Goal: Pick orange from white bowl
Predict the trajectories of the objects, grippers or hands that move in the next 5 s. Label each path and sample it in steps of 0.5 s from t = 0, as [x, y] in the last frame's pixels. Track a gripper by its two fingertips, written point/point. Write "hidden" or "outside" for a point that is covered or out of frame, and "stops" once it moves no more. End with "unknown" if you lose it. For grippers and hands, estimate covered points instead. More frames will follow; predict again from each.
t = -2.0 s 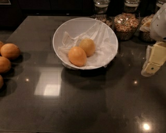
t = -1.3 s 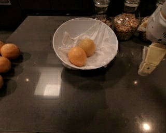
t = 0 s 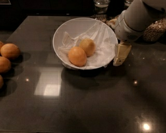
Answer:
robot gripper with cream fingers: [116, 65]/[108, 24] [111, 54]/[103, 14] [108, 51]/[100, 11] [104, 49]/[97, 14] [101, 49]/[94, 17] [98, 50]/[91, 20] [94, 51]/[87, 24] [92, 52]/[86, 28] [92, 52]/[85, 30] [91, 53]/[83, 32] [90, 54]/[83, 34]

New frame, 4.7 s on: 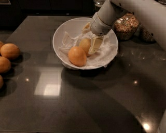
yellowish orange: [87, 47] [87, 47] [87, 47] [86, 47] [85, 46] [85, 46] [86, 44] [89, 42] [92, 41] [94, 39] [93, 38]
robot gripper with cream fingers: [90, 53]/[83, 32] [90, 54]/[83, 35] [91, 55]/[83, 36] [90, 55]/[84, 38] [90, 54]/[84, 39] [90, 54]/[84, 39] [91, 52]/[85, 36] [95, 49]/[88, 33] [99, 47]/[92, 31] [100, 46]/[93, 29] [98, 45]/[92, 28]

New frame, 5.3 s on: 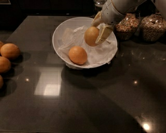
yellowish orange: [93, 36] [89, 44] [88, 46] stops
robot gripper with cream fingers: [97, 43]/[92, 26] [101, 45]/[92, 16] [100, 48]/[90, 16] [97, 52]/[87, 23] [94, 54]/[85, 27] [92, 53]/[85, 30] [91, 51]/[85, 33] [90, 53]/[85, 36] [90, 53]/[84, 37] [89, 54]/[84, 38] [89, 55]/[83, 38]

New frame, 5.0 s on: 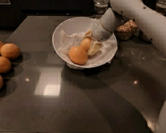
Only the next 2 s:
yellowish orange: [88, 46] [87, 46] [90, 44] [95, 41] [99, 37]
robot gripper with cream fingers: [89, 55]/[83, 38] [89, 54]/[83, 39] [92, 52]/[86, 36] [96, 49]/[90, 33] [101, 46]/[94, 29]

